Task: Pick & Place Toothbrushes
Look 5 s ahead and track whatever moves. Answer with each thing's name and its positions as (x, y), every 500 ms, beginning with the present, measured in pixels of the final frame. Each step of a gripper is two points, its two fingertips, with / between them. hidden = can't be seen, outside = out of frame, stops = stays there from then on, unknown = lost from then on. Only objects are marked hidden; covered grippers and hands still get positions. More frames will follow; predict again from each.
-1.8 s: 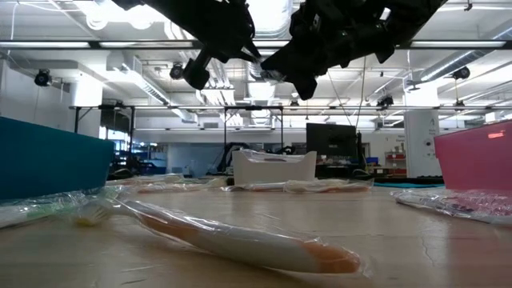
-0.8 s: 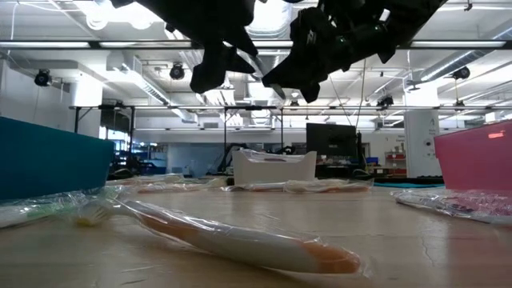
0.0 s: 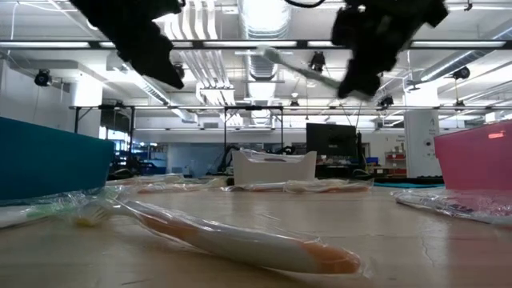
wrapped green and white toothbrush: (314, 74) (395, 40) (474, 16) (505, 47) (507, 91) hidden hidden hidden hidden hidden hidden
robot's left gripper: (177, 79)/(181, 84) (178, 92)/(184, 95) (180, 87)/(187, 89) (180, 89)/(188, 91) (180, 89)/(188, 91) (180, 90)/(187, 92) (180, 90)/(187, 92) (180, 90)/(187, 92) (178, 110)/(180, 112) (173, 113)/(175, 113) (174, 114)/(172, 111)
robot's right gripper: (338, 94)/(338, 95) (432, 45)/(431, 47) outside outside outside outside outside outside (476, 82)/(464, 92) (388, 83)/(382, 89) (350, 67)/(345, 75)

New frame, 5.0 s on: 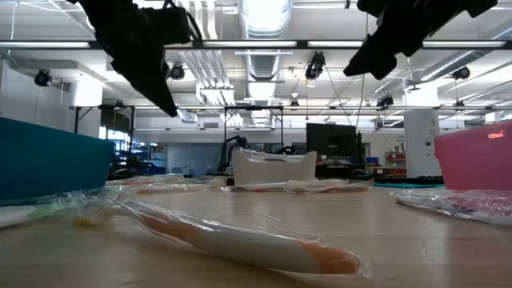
wrapped orange and white toothbrush: (222, 237) (222, 237) (222, 237) (222, 237) (222, 237) (212, 231) (245, 197) (272, 119) (255, 44) (250, 12) (259, 5)
robot's left gripper: (174, 114)/(172, 111) (181, 99)/(170, 92) (161, 126)/(140, 122) (171, 138)/(140, 131) (158, 163)/(124, 159) (123, 217)/(88, 221) (119, 219)/(115, 219) (198, 144)/(197, 144) (253, 37)/(253, 36) (252, 26)/(252, 25) outside
robot's right gripper: (350, 67)/(345, 75) (336, 102)/(334, 105) (322, 136)/(320, 138) (317, 132)/(316, 135) (319, 136)/(319, 138) (306, 118)/(304, 120) (293, 103)/(292, 104) (331, 122)/(329, 122) (315, 93)/(314, 93) (291, 18)/(288, 25) outside

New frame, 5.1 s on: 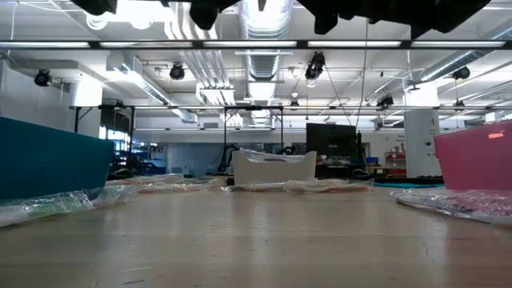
wrapped orange and white toothbrush: (262, 2) (277, 2) (294, 3) (296, 8) (310, 31) (323, 68) (312, 94) (302, 115) (301, 115) stops
robot's left gripper: outside outside outside outside (265, 25)/(266, 11) (252, 24)/(251, 8) (265, 49)/(265, 38) (245, 94)/(242, 85) (242, 110)/(240, 103) (242, 112)/(242, 110) (242, 111)/(242, 110)
robot's right gripper: outside outside outside outside (296, 31)/(296, 31) (363, 93)/(362, 94) (359, 124)/(358, 125) (326, 132)/(326, 132) (318, 127)/(317, 127) stops

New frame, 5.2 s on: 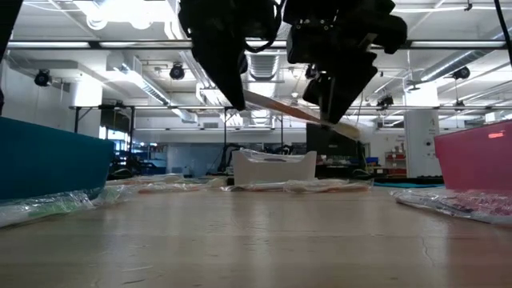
wrapped orange and white toothbrush: (297, 113) (267, 86) (219, 51) hidden hidden (14, 25) (12, 71) hidden hidden hidden hidden
robot's left gripper: (237, 110)/(237, 110) (211, 93)/(210, 92) (169, 63)/(169, 61) outside outside outside outside outside outside outside outside
robot's right gripper: (334, 120)/(327, 127) (350, 85)/(340, 98) (371, 77)/(360, 88) (335, 84)/(331, 90) (320, 75)/(317, 82) (320, 75)/(317, 83) (321, 79)/(319, 84) stops

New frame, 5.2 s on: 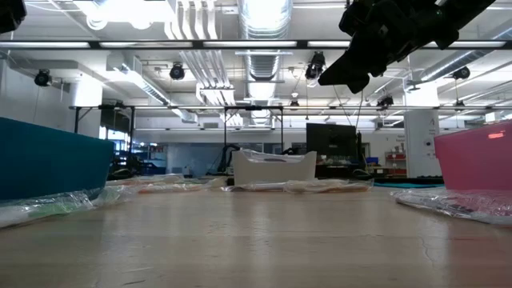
robot's left gripper: outside outside (107, 27)/(104, 18) (170, 51)/(173, 47) (186, 85)/(190, 84) (186, 85)/(191, 83) (191, 85)/(196, 82) (191, 86)/(196, 83) (191, 86)/(196, 83) (188, 92)/(192, 90) (186, 96)/(191, 94)
robot's right gripper: (320, 80)/(319, 83) (320, 80)/(319, 83) (321, 79)/(318, 84) (315, 67)/(312, 75) (309, 58)/(307, 67) (318, 79)/(317, 87) (341, 94)/(337, 102) (345, 81)/(331, 75) (307, 29)/(302, 27) (335, 110)/(320, 101) (392, 160)/(364, 155)

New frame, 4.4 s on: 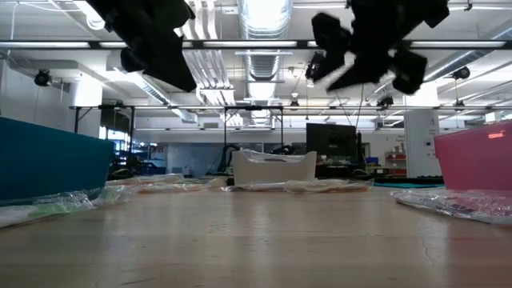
wrapped black and white toothbrush: (456, 206) (456, 206) (456, 206) (456, 206) (456, 206) (452, 207) (438, 208) (389, 183) (331, 153) (272, 122) (264, 139)
robot's left gripper: (190, 89)/(194, 87) (186, 96)/(190, 94) stops
robot's right gripper: (324, 88)/(313, 80) (384, 153)/(356, 146) (401, 166)/(375, 165) (418, 159)/(381, 160) (422, 183)/(384, 186) (419, 202)/(391, 205) (402, 202)/(397, 203) (378, 178)/(378, 178) (329, 151)/(329, 151) (294, 124)/(294, 124) (296, 143)/(296, 143)

